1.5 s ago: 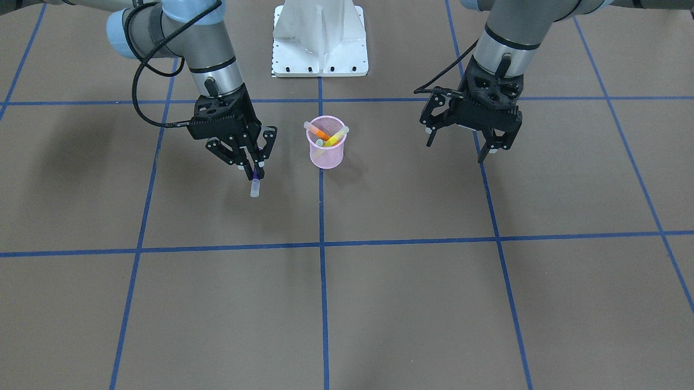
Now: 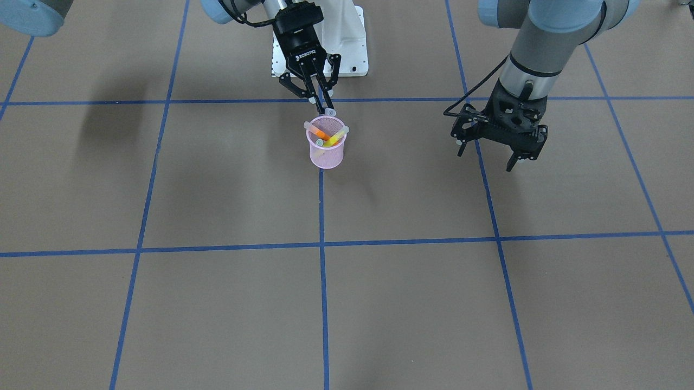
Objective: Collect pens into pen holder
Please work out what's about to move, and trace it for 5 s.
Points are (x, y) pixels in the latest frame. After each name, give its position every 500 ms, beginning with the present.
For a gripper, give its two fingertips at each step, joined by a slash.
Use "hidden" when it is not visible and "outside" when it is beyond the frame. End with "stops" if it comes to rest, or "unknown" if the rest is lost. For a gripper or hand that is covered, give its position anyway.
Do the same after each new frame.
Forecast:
purple pen: (326, 106) (328, 111) (329, 117) (330, 120) (330, 123) (329, 127) (328, 133) (327, 138) stops
robot's left gripper: (506, 168)/(462, 154) (506, 168)/(462, 154) (506, 168)/(462, 154) (506, 168)/(462, 153) (506, 168)/(462, 153) (506, 167)/(462, 153) (506, 167)/(461, 153) (507, 167)/(462, 153) (516, 165)/(472, 155) (555, 161)/(511, 152) (648, 146)/(602, 139)
robot's right gripper: (330, 111)/(323, 114) (336, 113)/(329, 116) (335, 121)/(328, 124) (334, 125)/(327, 128) (336, 127)/(329, 130) (346, 121)/(321, 130) (356, 108)/(318, 124) (347, 128)/(306, 148) (257, 187)/(209, 198) (94, 214)/(35, 225) outside

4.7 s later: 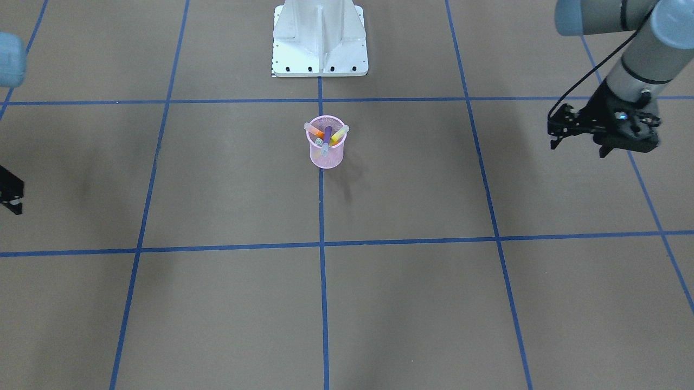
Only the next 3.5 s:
robot's left gripper: (597, 155)/(552, 147) outside/(648, 132) outside outside outside stops
robot's right gripper: (20, 211)/outside outside outside outside outside outside stops

